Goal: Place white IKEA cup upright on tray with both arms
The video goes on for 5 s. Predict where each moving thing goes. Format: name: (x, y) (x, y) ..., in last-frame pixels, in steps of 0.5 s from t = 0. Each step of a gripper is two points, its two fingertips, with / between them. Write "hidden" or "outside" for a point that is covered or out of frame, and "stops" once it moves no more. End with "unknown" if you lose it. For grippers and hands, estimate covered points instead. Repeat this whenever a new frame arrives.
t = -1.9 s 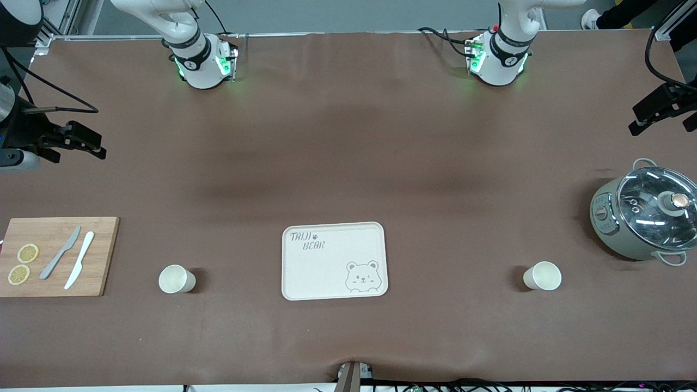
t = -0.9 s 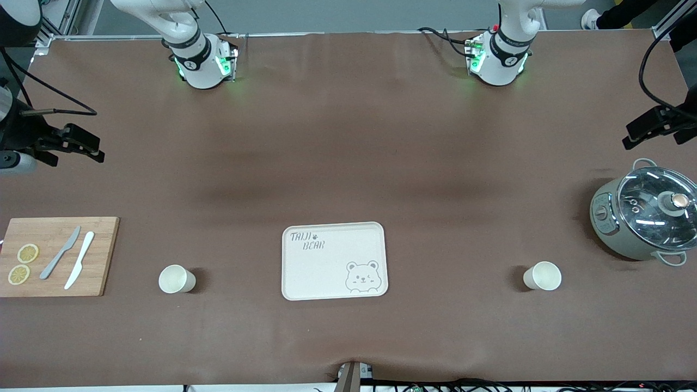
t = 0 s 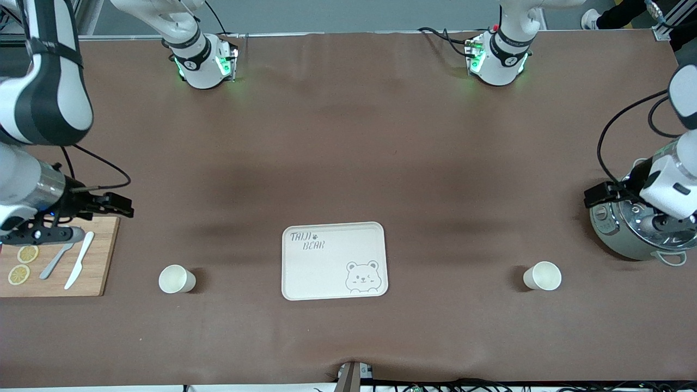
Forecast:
white cup: (542, 277) (542, 277) (542, 277) (542, 277) (542, 277) (542, 277) (542, 277) (542, 277) (546, 281) (542, 287) (516, 283)
robot's left gripper: (588, 204)/(629, 200) (576, 238)/(615, 234) (566, 261)/(602, 257) (555, 271)/(589, 267) (543, 273)/(575, 269) (547, 275)/(577, 271) (553, 275)/(569, 273) (557, 275)/(562, 274) (559, 278)/(560, 277) (560, 288)/(561, 288) (532, 279)/(533, 279)
robot's right gripper: (93, 216)/(131, 213) (115, 240)/(150, 237) (133, 256)/(166, 254) (143, 266)/(174, 264) (141, 272)/(172, 271) (144, 279)/(175, 277) (147, 283)/(177, 281) (152, 283)/(178, 281) (164, 283)/(171, 283) (167, 284)/(168, 284) (177, 284)/(178, 284)

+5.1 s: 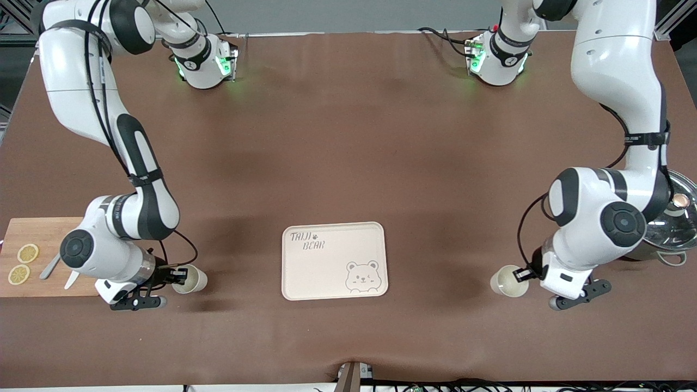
white cup: (190, 280) (196, 280) (227, 275) (263, 269) (284, 268) (292, 270) (298, 272) stops
white cup: (509, 281) (470, 274) (430, 265) (396, 261) (376, 257) (367, 251) stops
robot's left gripper: (524, 277)/(524, 277) (483, 269)/(484, 268) (440, 258)/(441, 258) (402, 253)/(403, 252) (384, 249)/(385, 249) (375, 244)/(376, 243) (370, 247)/(379, 241) (363, 255)/(390, 240) (399, 261)/(429, 246) (445, 263)/(478, 250) (494, 255)/(531, 245)
robot's right gripper: (180, 282)/(182, 282) (186, 281)/(187, 281) (218, 274)/(220, 274) (259, 266)/(260, 267) (278, 267)/(279, 268) (286, 270)/(287, 270) (290, 271)/(291, 272) (287, 273)/(296, 274) (274, 272)/(302, 276) (262, 263)/(292, 267) (207, 216)/(244, 221)

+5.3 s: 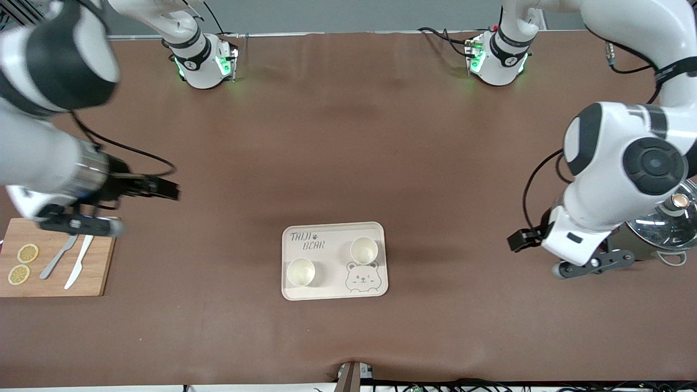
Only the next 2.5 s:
robot's left gripper: (517, 248)/(556, 240) (569, 227)/(612, 222) (613, 194)/(660, 192) (613, 186)/(661, 183) (616, 180)/(664, 177) (627, 164)/(677, 161)
robot's right gripper: (137, 191)/(177, 195) (23, 162)/(68, 164) (34, 168)/(75, 171) (36, 162)/(77, 165) stops

